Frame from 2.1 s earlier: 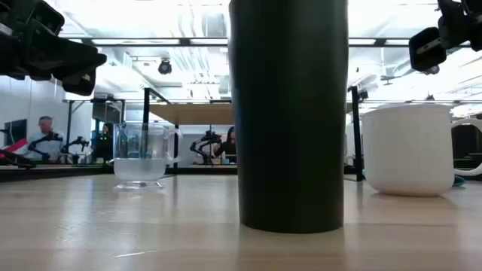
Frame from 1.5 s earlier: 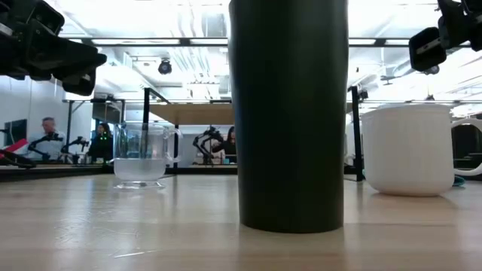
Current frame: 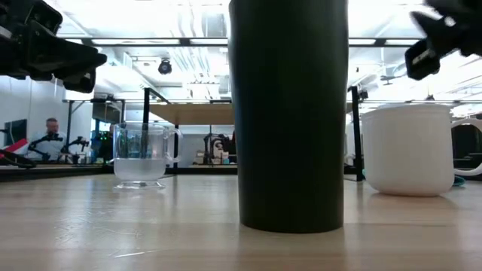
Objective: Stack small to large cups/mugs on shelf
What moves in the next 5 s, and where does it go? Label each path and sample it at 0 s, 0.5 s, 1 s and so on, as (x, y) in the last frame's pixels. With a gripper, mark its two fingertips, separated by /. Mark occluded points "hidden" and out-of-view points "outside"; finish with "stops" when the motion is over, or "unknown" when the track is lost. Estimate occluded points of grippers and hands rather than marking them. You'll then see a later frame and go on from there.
robot's left gripper: (100, 65)/(93, 61) (107, 63)/(101, 64) (110, 59)/(105, 56) (121, 19)/(116, 14) outside outside outside outside outside (204, 8)/outside (162, 35)/(160, 27)
robot's right gripper: (407, 14)/(398, 23) (397, 12)/(390, 22) (392, 2)/(386, 12) outside outside outside outside (284, 2)/(284, 13) outside/(287, 9) outside/(312, 3) outside

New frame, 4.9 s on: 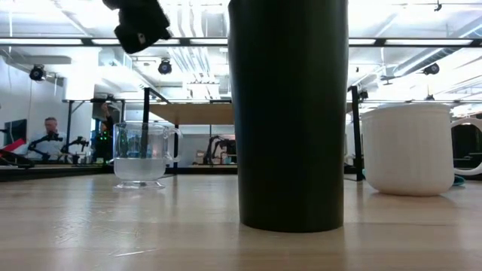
clear glass mug: (143, 155) (143, 155) (143, 155) (144, 155) (158, 141) (188, 42) (188, 35) (194, 62) (193, 81) (193, 86) (193, 88)
robot's left gripper: (166, 35)/(164, 26) (136, 64)/(132, 57) (134, 115)/(131, 111) (140, 132)/(137, 130) (145, 125)/(145, 125) (181, 21)/(181, 21) (182, 18)/(182, 18) (186, 46)/(186, 46) (189, 70)/(189, 70) stops
robot's right gripper: outside outside/(304, 4) (301, 4)/(300, 15) (300, 4)/(299, 14) (300, 4)/(299, 14) (300, 4)/(299, 15) (300, 4)/(299, 14) (300, 4)/(299, 14) (300, 4)/(299, 15) (301, 10)/(301, 20) (301, 10)/(301, 20)

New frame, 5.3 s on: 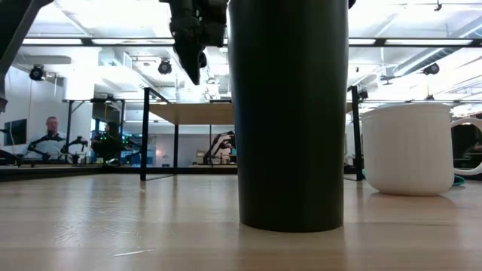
white ceramic mug: (413, 150) (413, 150) (413, 150) (413, 150) (413, 150) (413, 150) (413, 150) (416, 150) (412, 149) (382, 84) hidden
robot's left gripper: (194, 81)/(193, 79) (195, 64)/(195, 61) outside outside outside outside stops
robot's right gripper: (302, 10)/(301, 20) (302, 10)/(301, 20) (343, 12)/(338, 26) (377, 64)/(373, 72) (380, 89)/(382, 94) (404, 117)/(409, 119) (402, 128)/(408, 131) (398, 131)/(404, 134) (398, 132)/(403, 135) (373, 118)/(373, 118) (296, 6)/(296, 6)

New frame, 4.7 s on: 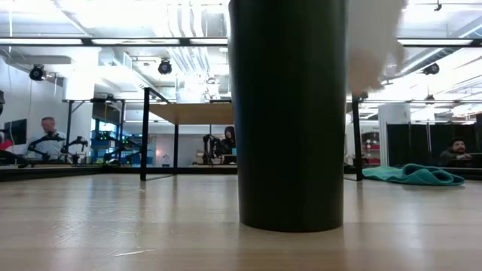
white ceramic mug: (363, 40) hidden hidden hidden hidden hidden (249, 81) stops
robot's right gripper: (334, 60)/(334, 61) (290, 4)/(290, 4) (286, 28)/(286, 28) (260, 56)/(260, 56) (263, 66)/(263, 66) (254, 71)/(254, 71) (250, 76)/(250, 76) (249, 78)/(250, 78) (249, 78)/(251, 79) (253, 56)/(254, 57) outside

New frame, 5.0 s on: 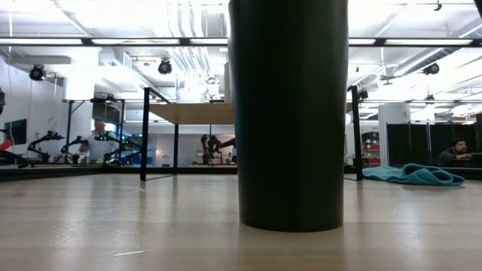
tall black tumbler: (289, 107) (289, 107) (289, 107) (289, 107) (289, 107) (289, 107) (289, 107) (285, 106) (302, 75) (293, 25) (287, 10)
robot's right gripper: outside outside (286, 1)/(289, 10) (298, 34)/(302, 47) (273, 28)/(279, 43) (263, 32)/(270, 47) (265, 55)/(273, 68) (260, 80)/(267, 90) (270, 91)/(271, 93) (294, 30)/(294, 30) outside

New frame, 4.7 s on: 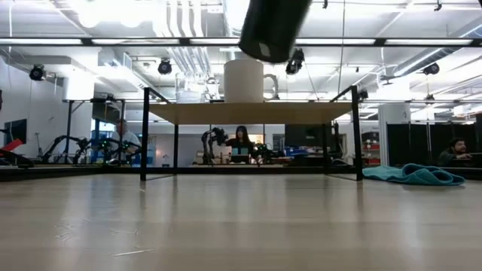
tall black tumbler: (280, 6) (291, 12) (302, 19) (313, 31) (323, 58) (324, 66) (318, 67) (314, 69) (312, 70) stops
robot's right gripper: (285, 9)/(285, 9) outside outside (315, 31)/(315, 31) (324, 56)/(324, 56) (327, 63)/(327, 63) (319, 64)/(319, 64) (315, 69)/(315, 69) (312, 67)/(312, 67) stops

